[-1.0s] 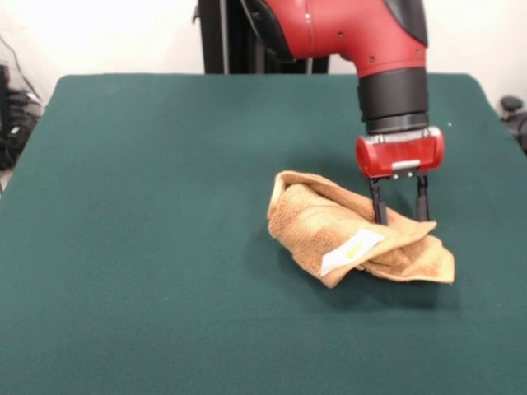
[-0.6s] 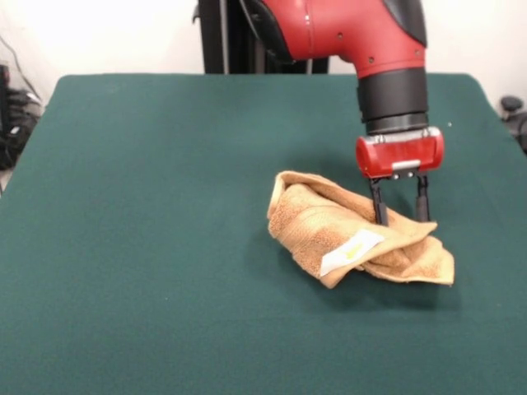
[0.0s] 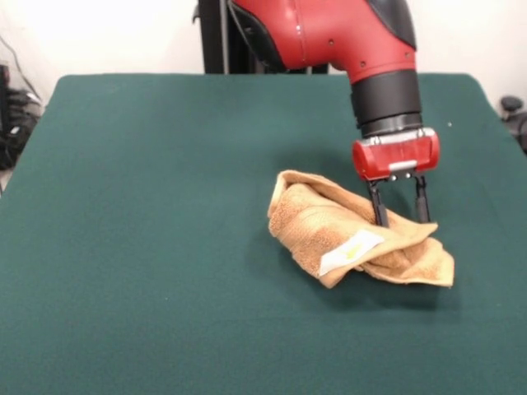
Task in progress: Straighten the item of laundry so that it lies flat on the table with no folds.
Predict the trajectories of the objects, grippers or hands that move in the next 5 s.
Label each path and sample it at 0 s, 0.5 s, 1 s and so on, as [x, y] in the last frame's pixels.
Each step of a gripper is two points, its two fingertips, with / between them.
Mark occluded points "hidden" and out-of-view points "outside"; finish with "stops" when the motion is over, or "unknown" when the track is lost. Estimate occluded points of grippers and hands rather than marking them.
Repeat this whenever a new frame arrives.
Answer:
gripper: [426, 224]/[396, 230] [432, 225]/[401, 231] [436, 226]/[404, 232] [446, 227]/[414, 232] [476, 220]/[442, 222] [475, 212]/[439, 211] [430, 216]/[395, 208] [429, 221]/[395, 212] [414, 231]/[379, 222] [402, 241]/[368, 234] [415, 246]/[380, 241]

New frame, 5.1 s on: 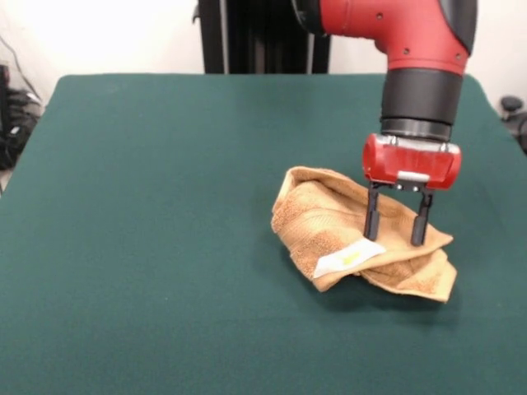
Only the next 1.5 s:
gripper: [417, 247]/[382, 242] [447, 248]/[411, 246] [475, 247]/[439, 247] [481, 241]/[448, 238]

